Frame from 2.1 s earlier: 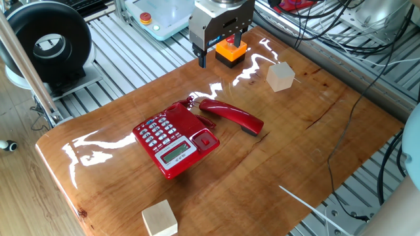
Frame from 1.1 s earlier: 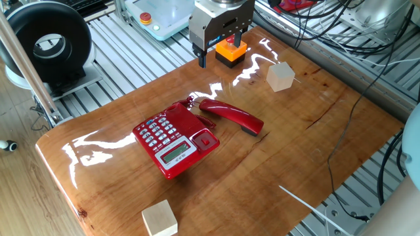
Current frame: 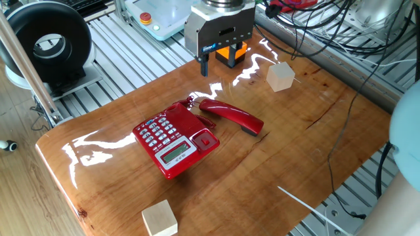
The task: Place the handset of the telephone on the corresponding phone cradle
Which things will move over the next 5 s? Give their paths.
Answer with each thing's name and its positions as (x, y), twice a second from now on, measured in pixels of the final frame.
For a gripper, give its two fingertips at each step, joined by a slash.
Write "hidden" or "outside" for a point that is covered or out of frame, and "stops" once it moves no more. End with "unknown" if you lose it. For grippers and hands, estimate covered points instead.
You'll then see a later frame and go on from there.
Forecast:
gripper: (212, 71)/(227, 65) (209, 63)/(223, 57) (200, 60)/(215, 55) (194, 58)/(209, 53) (200, 64)/(213, 60) (203, 64)/(217, 59) (216, 66)/(229, 60) (226, 72)/(236, 63) (230, 81)/(238, 72) (236, 79)/(244, 69) (238, 90)/(245, 80)

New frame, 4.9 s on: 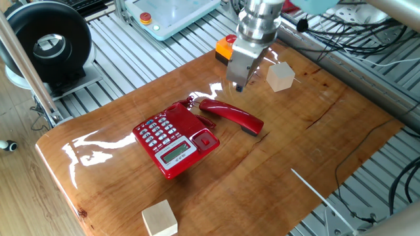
gripper: (239, 88)/(246, 78) (234, 98)/(241, 88) (236, 103)/(243, 91) (234, 103)/(242, 93) (235, 100)/(243, 90) (234, 102)/(242, 92) (226, 105)/(233, 95) (221, 110)/(231, 94) (228, 112)/(236, 96) (228, 116)/(235, 100) (228, 116)/(236, 100)

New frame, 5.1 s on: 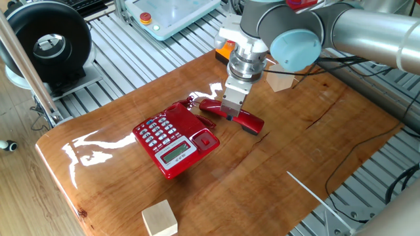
red telephone handset: (232, 114) (232, 114) (232, 114) (233, 114) (234, 114) (236, 115) (237, 116) (236, 116) (232, 110) (226, 101) (219, 95)
gripper: (229, 117)/(237, 101) (231, 119)/(241, 104) (231, 119)/(238, 109) (231, 119)/(238, 110) (232, 118)/(239, 109) (234, 120)/(242, 110) (236, 121)/(245, 112) (233, 119)/(243, 111) (229, 113)/(239, 105) (223, 103)/(233, 95) (214, 91)/(225, 83)

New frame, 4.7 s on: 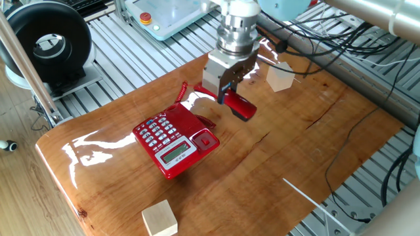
red telephone handset: (225, 100) (215, 91) (206, 86) (199, 85) (194, 93) (188, 102) (187, 111) (188, 114) (189, 116) (190, 119) (191, 121)
gripper: (221, 101)/(232, 93) (212, 90)/(224, 82) (202, 88)/(215, 81) (195, 87)/(208, 81) (188, 90)/(203, 84) (182, 100)/(198, 95) (179, 111)/(194, 105) (181, 113)/(196, 107) (182, 117)/(197, 111) (183, 120)/(197, 114) (184, 122)/(198, 115)

